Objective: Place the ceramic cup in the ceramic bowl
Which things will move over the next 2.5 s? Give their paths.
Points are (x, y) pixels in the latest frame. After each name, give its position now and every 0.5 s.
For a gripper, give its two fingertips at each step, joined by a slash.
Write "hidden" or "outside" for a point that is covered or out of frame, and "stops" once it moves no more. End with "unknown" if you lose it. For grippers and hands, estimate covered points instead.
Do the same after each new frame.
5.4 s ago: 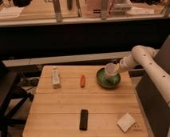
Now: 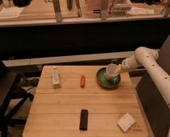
robot's right gripper: (119, 73)/(117, 73) (119, 73)/(117, 73) (119, 73)/(117, 73) (119, 74)/(118, 73) (120, 75)/(115, 74) (124, 76)/(111, 74)

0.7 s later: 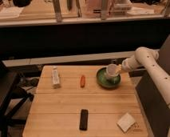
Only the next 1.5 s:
robot's right gripper: (119, 73)/(117, 73) (119, 73)/(117, 73) (119, 74)/(117, 74) (121, 76)/(113, 74)

